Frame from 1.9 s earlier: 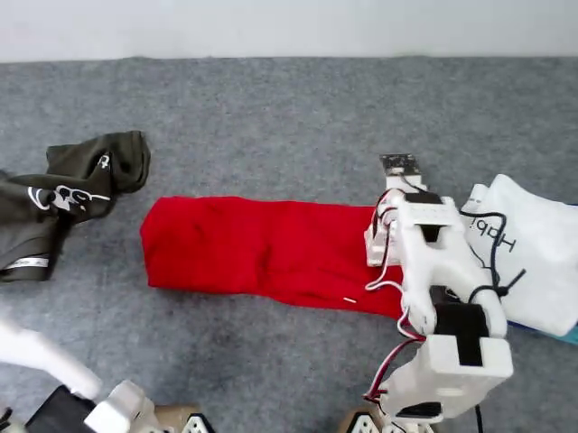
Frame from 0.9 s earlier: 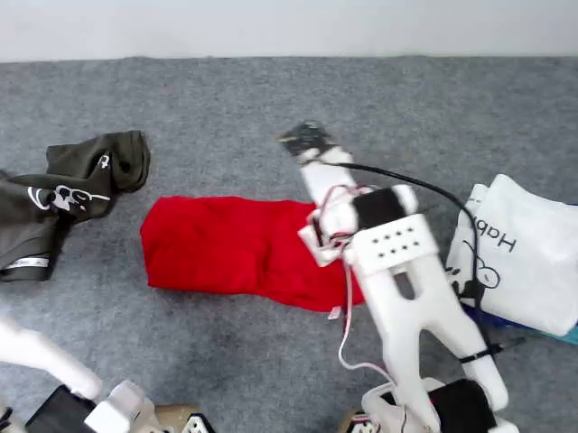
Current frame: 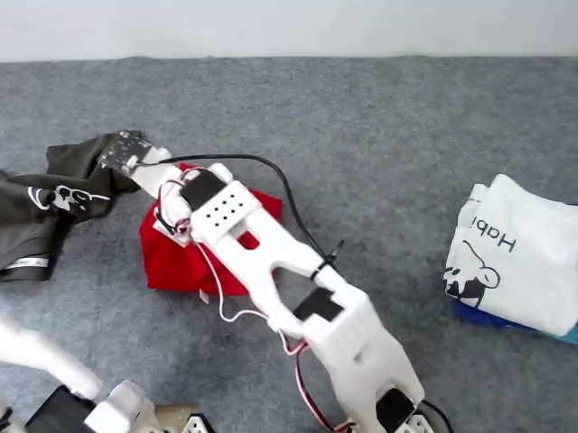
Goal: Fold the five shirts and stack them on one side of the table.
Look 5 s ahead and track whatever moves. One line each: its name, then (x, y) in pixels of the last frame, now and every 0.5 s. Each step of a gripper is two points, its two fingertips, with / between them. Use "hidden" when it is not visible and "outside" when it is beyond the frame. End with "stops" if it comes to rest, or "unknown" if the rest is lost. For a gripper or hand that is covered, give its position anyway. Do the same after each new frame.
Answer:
red shirt: (212, 237) (212, 238) (212, 239) (210, 241) (208, 243) (207, 244) (207, 244) (207, 244) (226, 247) (250, 251) (275, 254)
right gripper: (188, 227)/(194, 221) (196, 226)/(207, 216) (210, 226)/(225, 213) (190, 239)/(203, 227) (171, 252)/(180, 242) (164, 250)/(172, 241) (191, 235)/(207, 221) (210, 255)/(234, 242) (240, 256)/(260, 246) (272, 251)/(286, 243) (303, 245)/(312, 240)

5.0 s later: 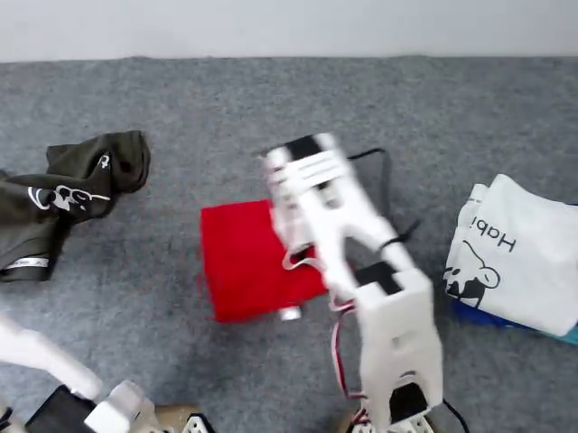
red shirt: (275, 254) (342, 247) (341, 235) (341, 235) (341, 235) (343, 232) (348, 233) (380, 221) (452, 205) (501, 235) (510, 250)
right gripper: (303, 245)/(312, 240) (382, 228)/(387, 218) (371, 201)/(382, 188) (352, 203)/(382, 193) (345, 210)/(377, 212) (354, 210)/(373, 213) (366, 204)/(375, 206) (397, 182)/(406, 183) (468, 170)/(477, 172) (527, 203)/(536, 207) (544, 225)/(558, 232)

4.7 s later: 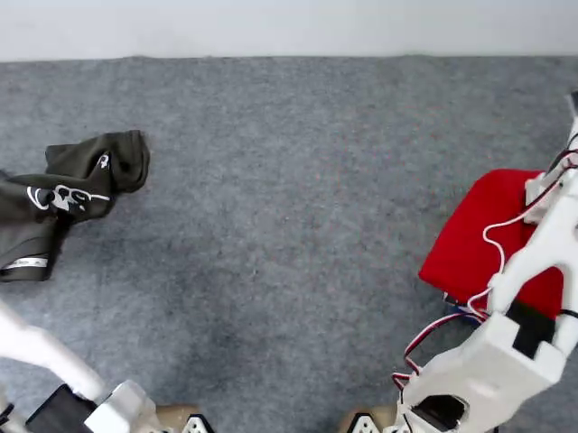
left gripper: outside outside outside outside outside outside outside outside outside (22, 262)/(1, 255) (45, 263)/(7, 246)
right gripper: (544, 219)/(553, 223) (544, 229)/(562, 238) (549, 239)/(572, 253) (564, 245)/(576, 260) (571, 249)/(576, 264) (556, 261)/(569, 275) (528, 287)/(548, 296) (518, 255)/(542, 261) (453, 273)/(478, 275) (442, 288)/(465, 290) (440, 291)/(463, 293)

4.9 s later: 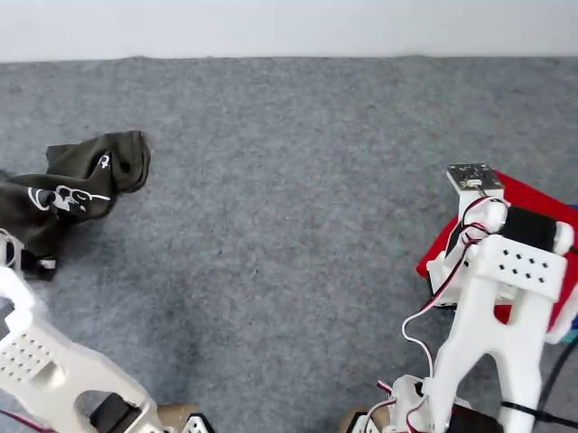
dark olive printed shirt: (59, 200) (59, 199) (60, 197) (61, 196) (62, 195) (62, 191) (67, 189) (133, 217) (183, 241) (172, 248) (161, 255)
left gripper: (43, 265)/(5, 248) (54, 253)/(16, 238) (64, 240)/(27, 227) (74, 237)/(36, 222) (83, 247)/(41, 226) (56, 231)/(47, 226) (72, 206)/(64, 200) (127, 208)/(118, 202) (173, 214)/(160, 207) (180, 238)/(156, 224) (188, 262)/(152, 240)

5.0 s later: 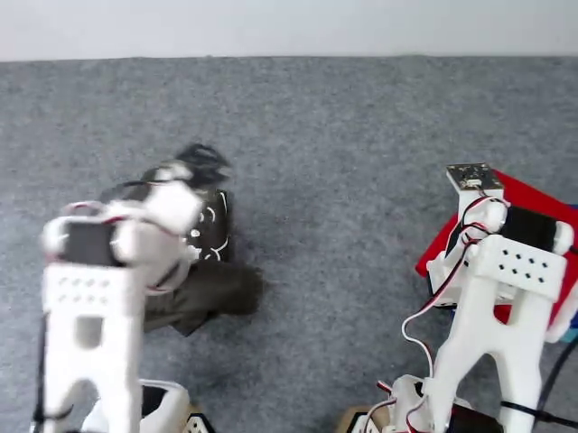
dark olive printed shirt: (161, 255) (160, 255) (160, 255) (160, 254) (160, 253) (160, 253) (160, 252) (146, 254) (137, 263) (134, 267) (134, 268)
left gripper: (188, 262)/(152, 240) (241, 292)/(210, 265) (252, 305)/(227, 280) (247, 293)/(234, 281) (249, 281)/(235, 270) (245, 285)/(237, 279) (240, 268)/(232, 262) (101, 262)/(91, 256) (53, 282)/(43, 279) (35, 292)/(25, 290) (35, 292)/(25, 290)
right gripper: (440, 291)/(463, 293) (440, 291)/(463, 293) (440, 291)/(463, 293) (440, 291)/(463, 293) (440, 291)/(463, 293) (440, 291)/(463, 293) (440, 291)/(463, 293) (399, 275)/(423, 270) (319, 253)/(339, 241) (232, 244)/(251, 226) (181, 250)/(196, 232)

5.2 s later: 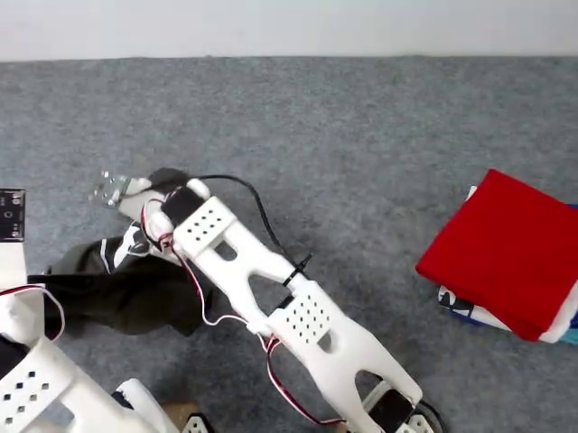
dark olive printed shirt: (134, 268) (140, 265) (161, 246) (195, 246) (208, 258) (196, 259) (185, 259) stops
left gripper: (35, 292)/(25, 290) (42, 275)/(32, 273) (59, 244)/(49, 242) (87, 233)/(77, 230) (96, 249)/(86, 244) (67, 257)/(57, 253) (38, 265)/(28, 262) stops
right gripper: (172, 253)/(184, 236) (198, 224)/(206, 213) (232, 186)/(238, 179) (271, 204)/(278, 194) (282, 245)/(290, 232) (269, 275)/(278, 260) (256, 305)/(266, 289) (262, 245)/(271, 234) (248, 285)/(262, 266) (238, 308)/(255, 287) (239, 289)/(256, 271)

